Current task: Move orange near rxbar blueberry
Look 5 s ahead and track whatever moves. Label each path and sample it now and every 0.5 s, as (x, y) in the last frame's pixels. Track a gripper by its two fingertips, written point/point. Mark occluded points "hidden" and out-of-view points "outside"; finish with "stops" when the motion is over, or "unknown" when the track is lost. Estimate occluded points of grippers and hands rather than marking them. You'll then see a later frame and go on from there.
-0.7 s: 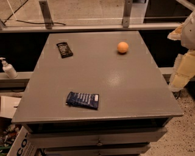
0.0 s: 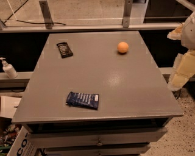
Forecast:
robot gripper: (171, 89)/(168, 36) (162, 78)/(163, 35) (154, 67)/(159, 33) (147, 61)/(155, 32) (143, 61)/(151, 33) (133, 59)/(142, 33) (126, 57)/(136, 34) (121, 56)/(132, 35) (119, 54)/(126, 40) (118, 52)/(121, 44) (120, 50)/(122, 43)

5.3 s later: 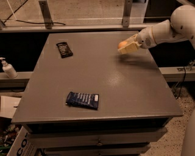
orange: (123, 47) (122, 51) (120, 51) (113, 58) (108, 66) (104, 76) (103, 84) (102, 89) stops
robot gripper: (119, 51)/(121, 44) (118, 56)/(120, 47) (116, 56)/(117, 48) (110, 63)/(111, 53) (106, 73)/(104, 61) (102, 83)/(99, 71) (101, 92)/(97, 78) (101, 97)/(97, 83) (101, 98)/(96, 84) (101, 98)/(96, 84) (105, 99)/(97, 79)

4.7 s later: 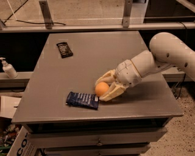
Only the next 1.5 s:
robot gripper: (101, 98)/(96, 84) (106, 100)/(97, 76) (112, 101)/(98, 68) (115, 102)/(98, 63)

